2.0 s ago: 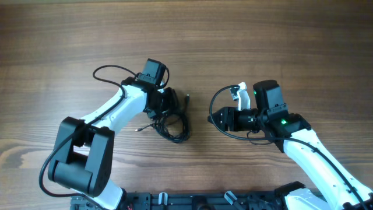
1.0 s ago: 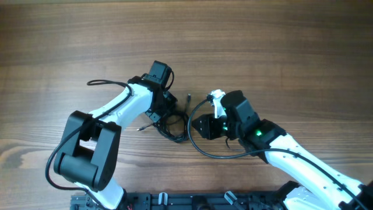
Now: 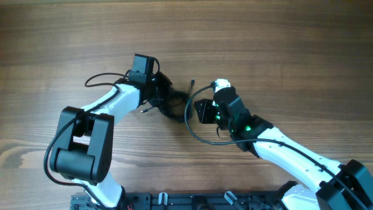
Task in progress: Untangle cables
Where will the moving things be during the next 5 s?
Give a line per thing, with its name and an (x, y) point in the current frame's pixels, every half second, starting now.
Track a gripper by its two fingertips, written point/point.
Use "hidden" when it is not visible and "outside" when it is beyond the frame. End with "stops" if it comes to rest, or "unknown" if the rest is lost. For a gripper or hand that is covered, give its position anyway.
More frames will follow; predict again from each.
robot's left gripper: (173, 90)/(173, 90) (177, 96)/(183, 91) (174, 92)/(174, 92) (171, 90)/(171, 89) (171, 90)/(171, 89) (175, 91)/(176, 90) (181, 99)/(186, 95) (175, 99)/(183, 94) (181, 97)/(181, 97) (168, 92)/(179, 86) (150, 109)/(164, 102)
robot's right gripper: (195, 104)/(201, 104) (191, 104)/(197, 105) (185, 116)/(185, 116) (176, 118)/(184, 119) (186, 119)/(191, 120) (186, 120)/(189, 121) (188, 120)/(188, 120) (188, 120)/(188, 120) (171, 105)/(172, 105) (183, 107)/(185, 108) (192, 103)/(200, 105)

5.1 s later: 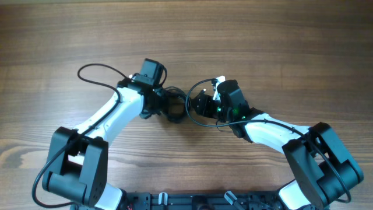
black cable bundle: (176, 104) (176, 104) (176, 104) (179, 101) (181, 99) (183, 97) (185, 95) (187, 93) (187, 93) (176, 83) (179, 86)
robot's left gripper: (153, 110)/(165, 103) (147, 107)/(160, 96) (143, 110)/(149, 104) (159, 114)/(165, 109) (164, 110)/(169, 106) (163, 110)/(171, 104) (164, 117)/(178, 106) (171, 109)/(180, 101) (180, 104)/(182, 102) (171, 91)/(171, 91) (178, 90)/(178, 90)
robot's right gripper: (192, 102)/(200, 104) (192, 103)/(200, 105) (193, 103)/(200, 105) (193, 103)/(201, 105) (192, 103)/(201, 105) (193, 103)/(200, 105) (198, 106)/(198, 106) (194, 109)/(194, 109) (193, 108)/(194, 109) (187, 101)/(192, 103) (188, 99)/(195, 101)

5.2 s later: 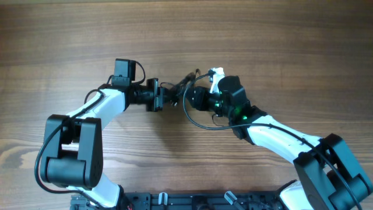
robot's right gripper: (184, 91)/(192, 92) (174, 88)/(182, 82) (180, 101)/(190, 88) (191, 89)/(197, 85) (187, 98)/(194, 89) (185, 97)/(193, 87) (182, 95)/(192, 84) (185, 94)/(191, 85) (183, 96)/(191, 83) (179, 93)/(187, 80) (181, 92)/(187, 84)

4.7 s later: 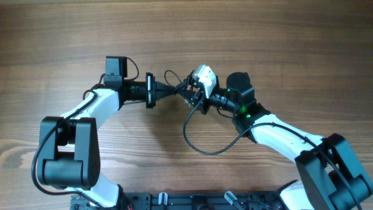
black cable bundle: (182, 85) (180, 83) (180, 84) (179, 83) (177, 81) (180, 85) (183, 89) (186, 91) (193, 92) (192, 96) (187, 102)
robot's left gripper: (180, 92)/(180, 92) (175, 89)/(175, 89) (175, 89)/(175, 89) (175, 90)/(175, 89) (175, 90)/(175, 90) (175, 89)/(175, 89) (168, 87)/(168, 87) (159, 85)/(161, 82) (172, 90)/(180, 86) (177, 103)/(180, 102) (171, 111)/(179, 108)
robot's right gripper: (179, 91)/(184, 82) (182, 92)/(188, 83) (181, 91)/(189, 81) (181, 89)/(187, 81) (181, 86)/(187, 79) (192, 87)/(192, 87) (210, 92)/(210, 92) (213, 85)/(213, 85) (215, 82)/(215, 82) (215, 85)/(215, 85) (216, 106)/(218, 108)

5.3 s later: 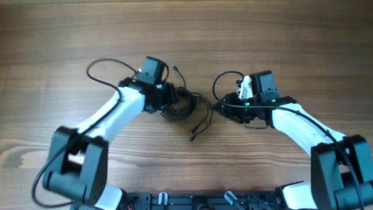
black cable bundle: (184, 106) (184, 106) (186, 97) (190, 87) (192, 85) (191, 86) (190, 87) (191, 87) (189, 86) (188, 84) (186, 82)
robot's left gripper: (161, 102)/(177, 96) (157, 96)/(171, 92) (167, 99)/(167, 99) (182, 73)/(182, 73) (179, 77)/(180, 77) (180, 75)/(180, 75) stops
robot's right gripper: (213, 107)/(222, 112) (209, 90)/(219, 93) (207, 88)/(219, 90) (204, 77)/(207, 79) (204, 77)/(210, 78) (189, 79)/(193, 80) (184, 77)/(189, 80) (182, 84)/(184, 85) (182, 78)/(185, 80) (182, 71)/(185, 74) (183, 66)/(185, 68)

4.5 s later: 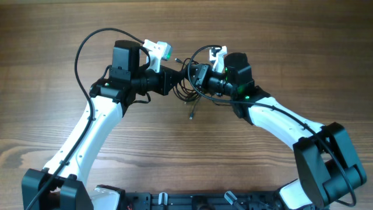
robot's left gripper: (182, 76)/(182, 76) (183, 76)/(183, 76) (179, 75)/(179, 75) (169, 73)/(170, 73) (169, 75)/(169, 75) (166, 74)/(166, 74) (174, 77)/(174, 77) (178, 77)/(178, 77) stops
robot's right gripper: (182, 71)/(185, 74) (183, 66)/(185, 68) (182, 68)/(182, 68) (186, 73)/(186, 73) (214, 59)/(214, 59) (235, 64)/(240, 71) (199, 81)/(201, 83) (188, 80)/(190, 82) (181, 78)/(186, 81) (181, 81)/(187, 80) (179, 82)/(186, 80)

